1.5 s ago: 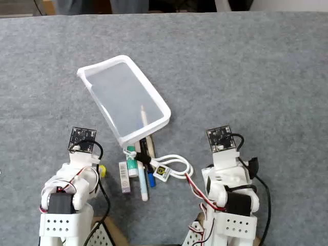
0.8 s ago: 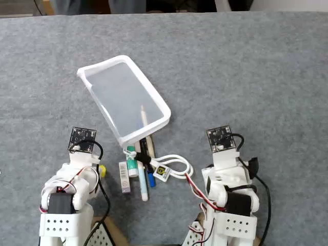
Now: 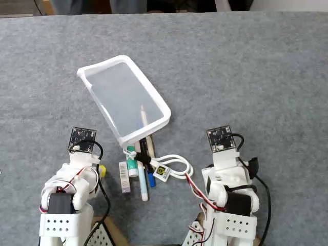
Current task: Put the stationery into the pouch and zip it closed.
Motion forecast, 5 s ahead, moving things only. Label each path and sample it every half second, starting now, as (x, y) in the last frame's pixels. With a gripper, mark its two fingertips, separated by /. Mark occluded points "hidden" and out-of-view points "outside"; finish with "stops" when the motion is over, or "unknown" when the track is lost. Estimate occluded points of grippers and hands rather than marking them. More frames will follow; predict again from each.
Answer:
left gripper: (77, 172)/(102, 170) (77, 172)/(102, 170) (77, 172)/(102, 170) (75, 167)/(102, 164) (71, 160)/(101, 155) (68, 153)/(100, 147) (65, 150)/(96, 144) (61, 147)/(92, 142) (50, 147)/(77, 141) (39, 147)/(63, 140) (37, 147)/(60, 139)
right gripper: (210, 167)/(255, 159) (210, 167)/(255, 159) (210, 167)/(255, 159) (206, 165)/(251, 156) (200, 162)/(245, 151) (194, 158)/(239, 146) (171, 154)/(205, 136) (148, 149)/(171, 126) (139, 152)/(160, 130) (130, 155)/(149, 134) (131, 153)/(144, 138)

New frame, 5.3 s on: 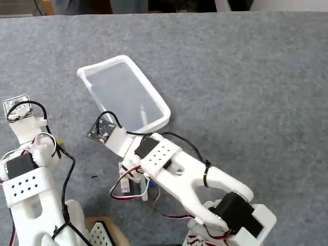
translucent white zipper pouch: (125, 99) (126, 99) (127, 98) (130, 98) (131, 103) (118, 112) (106, 120) (104, 118) (105, 115) (105, 114) (102, 112)
blue and black marker: (146, 154) (146, 156) (146, 157) (147, 163) (147, 166) stops
left gripper: (37, 147)/(60, 139) (37, 147)/(60, 140) (37, 148)/(60, 140) (42, 152)/(65, 146) (46, 152)/(70, 147) (44, 142)/(78, 135) (41, 135)/(78, 124) (43, 132)/(76, 120) (49, 131)/(81, 121) (54, 130)/(86, 122) (54, 127)/(85, 119)
right gripper: (133, 152)/(142, 140) (136, 146)/(143, 138) (138, 141)/(143, 136) (139, 139)/(143, 134) (132, 134)/(136, 129) (111, 131)/(115, 126) (93, 135)/(96, 129) (92, 135)/(95, 128) (95, 131)/(98, 125) (95, 130)/(99, 124) (96, 126)/(99, 120)

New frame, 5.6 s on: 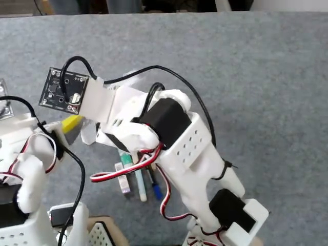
translucent white zipper pouch: (97, 111) (92, 114) (87, 118) (84, 119) (82, 120) (79, 121) (78, 123) (79, 125) (79, 126) (80, 126) (82, 128)
left gripper: (53, 125)/(83, 115) (52, 124)/(71, 118) (51, 124)/(60, 120) (50, 124)/(55, 121) (48, 124)/(52, 121) (45, 124)/(50, 122) (47, 128)/(51, 126) (49, 133)/(54, 133) (50, 134)/(55, 134) (50, 134)/(55, 134) (53, 135)/(58, 134)
right gripper: (97, 120)/(100, 114) (99, 118)/(102, 112) (101, 116)/(104, 110) (106, 112)/(110, 106) (110, 115)/(117, 102) (111, 129)/(132, 73) (110, 133)/(136, 62) (109, 130)/(135, 64) (102, 132)/(127, 66) (99, 130)/(111, 99) (99, 129)/(102, 123)

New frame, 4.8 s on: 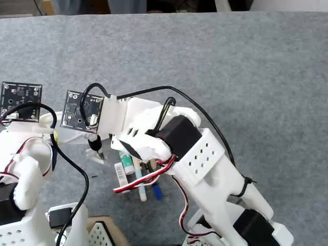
translucent white zipper pouch: (80, 126) (85, 130) (88, 132) (88, 131) (89, 130) (87, 128) (85, 126) (81, 126) (75, 124) stops
left gripper: (50, 134)/(55, 134) (58, 136)/(63, 134) (65, 136)/(69, 134) (70, 136)/(74, 133) (75, 135)/(79, 133) (72, 132)/(76, 130) (68, 129)/(71, 126) (65, 129)/(69, 126) (60, 128)/(63, 124) (51, 128)/(54, 125) (51, 127)/(55, 124)
right gripper: (98, 129)/(101, 123) (99, 129)/(102, 123) (100, 127)/(103, 122) (103, 124)/(106, 118) (105, 121)/(108, 115) (107, 118)/(110, 112) (108, 116)/(111, 110) (113, 116)/(116, 110) (127, 109)/(132, 102) (139, 102)/(146, 95) (140, 108)/(150, 100)

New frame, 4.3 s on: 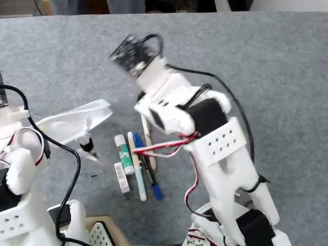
translucent white zipper pouch: (73, 124) (73, 123) (73, 122) (73, 121) (73, 121) (73, 121) (75, 122) (78, 122) (82, 122) hidden hidden
beige wooden pen: (148, 138) (148, 138) (148, 138) (148, 138) (148, 138) (149, 136) (140, 127) (112, 114) (85, 101) (72, 105) (60, 108)
left gripper: (51, 128)/(54, 125) (51, 128)/(55, 124) (52, 127)/(55, 124) (52, 127)/(55, 124) (52, 127)/(55, 124) (52, 127)/(55, 124) (53, 127)/(56, 123) (57, 126)/(61, 123) (61, 126)/(65, 123) stops
right gripper: (139, 100)/(145, 93) (139, 106)/(148, 98) (140, 112)/(152, 103) (139, 117)/(153, 107) (135, 119)/(149, 111) (137, 121)/(147, 115) (124, 115)/(131, 108) (90, 103)/(98, 90) (56, 90)/(66, 73) (41, 95)/(49, 78) (26, 99)/(33, 84)

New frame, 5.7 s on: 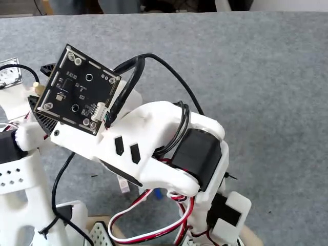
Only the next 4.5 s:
left gripper: (61, 126)/(65, 123) (61, 126)/(65, 123) (61, 126)/(65, 123) (61, 126)/(65, 123) (58, 126)/(61, 123) (55, 126)/(58, 123) stops
right gripper: (29, 97)/(41, 68) (28, 98)/(35, 82) (29, 97)/(37, 77) (30, 95)/(38, 72) (90, 109)/(102, 93) (150, 123)/(165, 114) (139, 135)/(153, 127) (130, 145)/(143, 138) (130, 146)/(141, 141) (130, 147)/(138, 141)

